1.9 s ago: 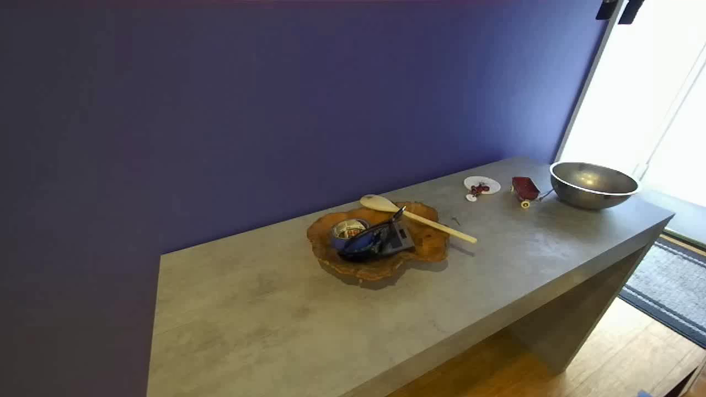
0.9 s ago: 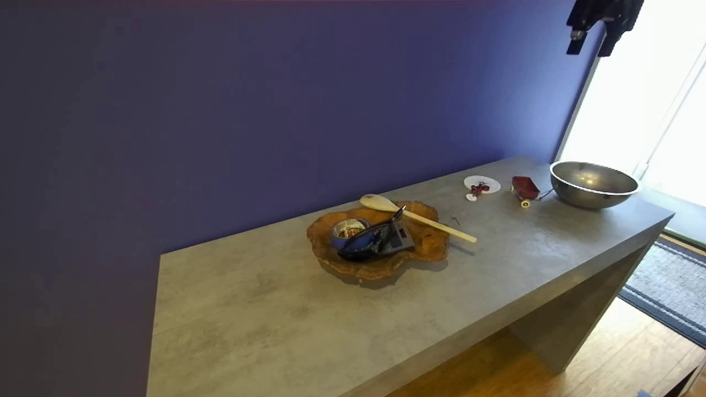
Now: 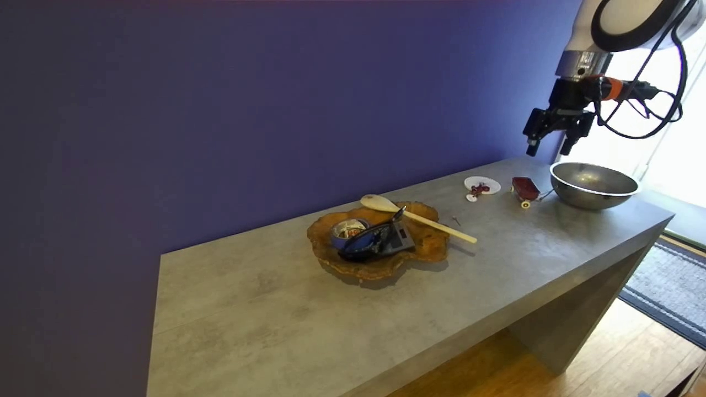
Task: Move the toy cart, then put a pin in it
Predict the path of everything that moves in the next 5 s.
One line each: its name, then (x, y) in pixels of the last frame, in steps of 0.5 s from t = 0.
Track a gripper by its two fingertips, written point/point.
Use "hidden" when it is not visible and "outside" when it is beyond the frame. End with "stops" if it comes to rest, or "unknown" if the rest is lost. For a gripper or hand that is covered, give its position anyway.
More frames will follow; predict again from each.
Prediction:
gripper: (563, 154)/(531, 155) (562, 155)/(530, 157) (548, 165)/(512, 169) (536, 169)/(502, 174) (536, 172)/(503, 177) (538, 177)/(505, 182) (538, 183)/(508, 187) (532, 186)/(514, 188) (537, 175)/(519, 180) (544, 173)/(530, 183) (539, 174)/(529, 185)

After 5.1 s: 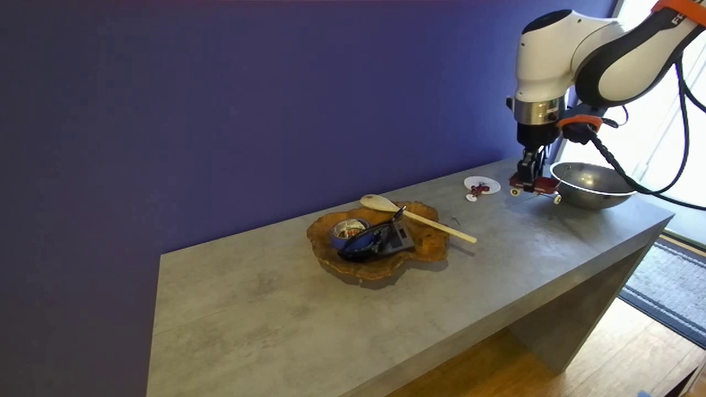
red toy cart: (534, 186) (528, 205) (521, 214) stops
gripper: (535, 178)/(528, 190) (524, 198)/(525, 211) (516, 207)/(521, 220) (511, 194)/(521, 218) (502, 193)/(502, 212) (494, 189)/(489, 207) (480, 195)/(466, 209) (472, 201)/(455, 214) (476, 205)/(457, 218) (471, 203)/(449, 214) (461, 210)/(444, 219)

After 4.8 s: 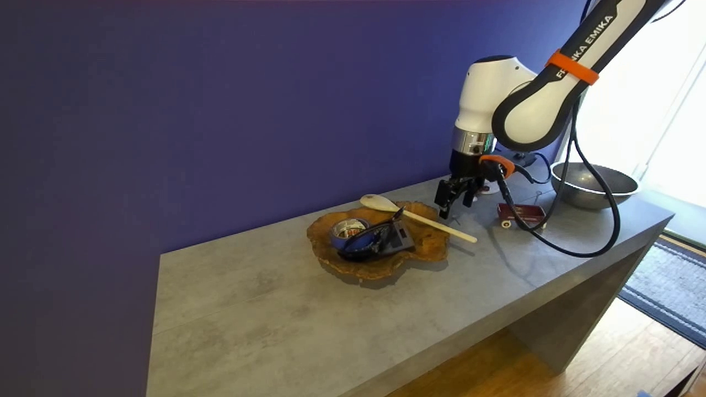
small metal pin: (456, 221) (456, 221) (456, 221) (456, 221) (456, 219) (473, 211) (496, 201) (515, 197) (523, 201) (524, 206) (523, 210)
gripper: (466, 206)/(444, 218) (457, 212)/(446, 218) (458, 215)/(452, 219) (462, 215)/(451, 220) (456, 217)/(454, 218) (458, 206)/(456, 208) (487, 191)/(486, 193) (518, 193)/(517, 195) (521, 200)/(521, 202) (521, 202)/(521, 204) (520, 200)/(521, 209)

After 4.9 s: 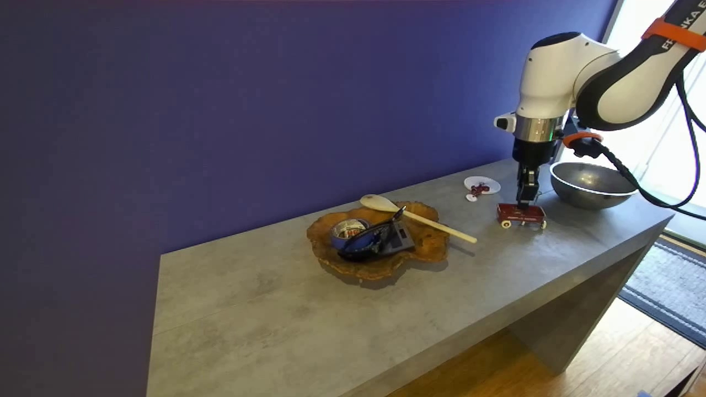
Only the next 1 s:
gripper: (520, 201)/(521, 209) (519, 187)/(515, 203) (540, 162)/(523, 174)

